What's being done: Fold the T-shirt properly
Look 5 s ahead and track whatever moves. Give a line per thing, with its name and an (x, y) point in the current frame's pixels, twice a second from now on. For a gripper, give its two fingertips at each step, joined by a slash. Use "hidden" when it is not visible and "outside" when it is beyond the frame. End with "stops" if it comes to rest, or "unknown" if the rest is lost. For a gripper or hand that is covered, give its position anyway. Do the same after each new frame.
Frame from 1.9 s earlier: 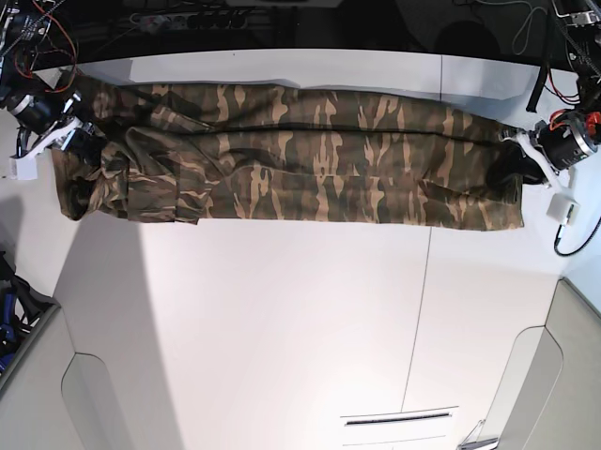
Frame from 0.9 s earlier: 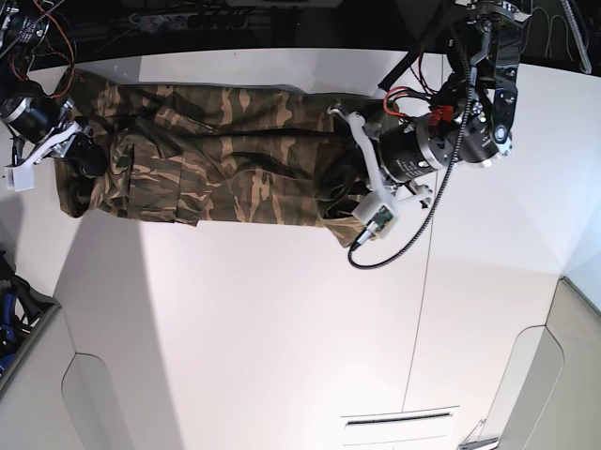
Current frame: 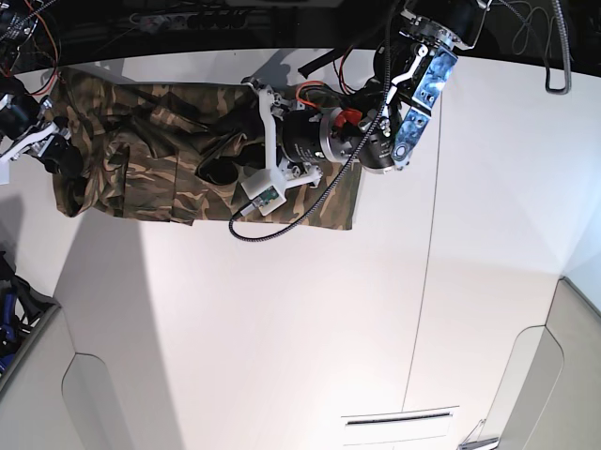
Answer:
robot's left gripper: (225, 153)/(208, 126) (231, 168)/(207, 130) (221, 164)/(200, 121) (246, 176)/(235, 155) (258, 179)/(247, 159) (263, 178)/(251, 159) (255, 171)/(244, 151) (211, 164)/(199, 144) (215, 157)/(204, 138) (215, 157)/(204, 138) (224, 178)/(211, 159)
robot's right gripper: (75, 174)/(66, 172) (75, 173)/(66, 170) (73, 173)/(63, 171) (57, 173)/(33, 169) (59, 174)/(37, 166) (53, 161)/(31, 154) (62, 156)/(46, 145) (78, 157)/(65, 146) (110, 155)/(97, 147) (123, 148)/(118, 146) (117, 155)/(115, 154)

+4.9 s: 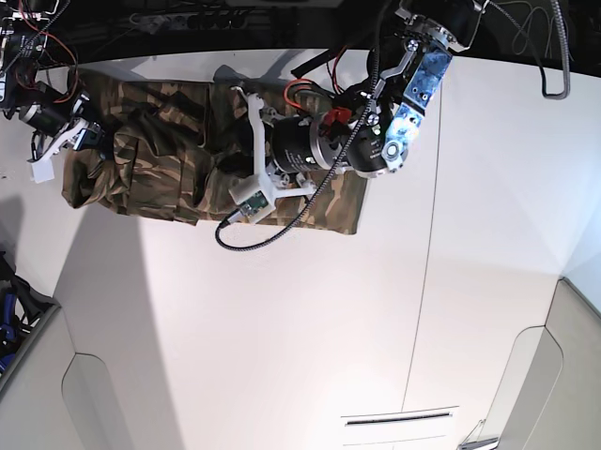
camouflage T-shirt: (216, 154) (173, 172) (149, 187) (202, 187) (226, 188) (229, 188) (229, 188) (230, 188) (237, 191) (252, 197) (272, 181)
robot's left gripper: (215, 163)/(203, 144) (292, 193)/(277, 178) (319, 155)/(304, 144) (297, 150)/(282, 140) (298, 148)/(283, 139) (353, 162)/(338, 156) (346, 173)/(337, 168) (263, 136)/(256, 127) (220, 125)/(213, 115) (285, 175)/(276, 168) (326, 203)/(317, 197)
robot's right gripper: (121, 150)/(119, 149) (60, 176)/(58, 175) (53, 236)/(52, 236) (145, 244)/(142, 245) (271, 203)/(245, 221) (336, 163)/(315, 190) (305, 255)/(305, 255) (223, 331)/(222, 331) (231, 292)/(231, 292) (214, 267)/(214, 267) (229, 205)/(229, 205)

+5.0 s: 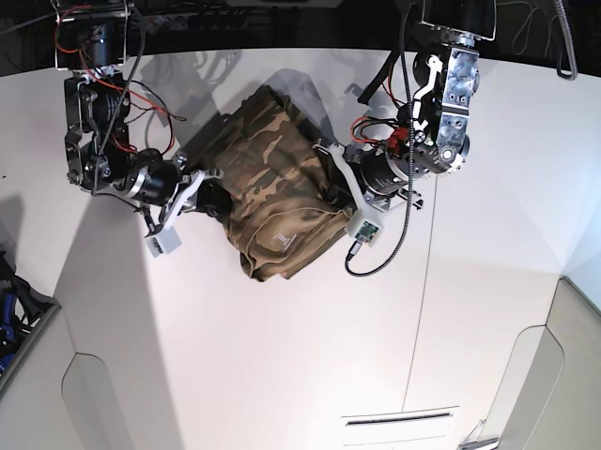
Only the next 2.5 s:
camouflage T-shirt: (270, 182) (295, 176) (309, 175) (316, 175) stops
robot's left gripper: (326, 203)/(316, 197) (329, 214)/(319, 207) (344, 235)/(334, 229) (399, 222)/(388, 216) (442, 111)/(432, 106) outside
robot's right gripper: (228, 210)/(228, 210) (261, 166)/(261, 166) (276, 162)/(276, 162) (230, 182)/(230, 182) (220, 81)/(220, 81) outside

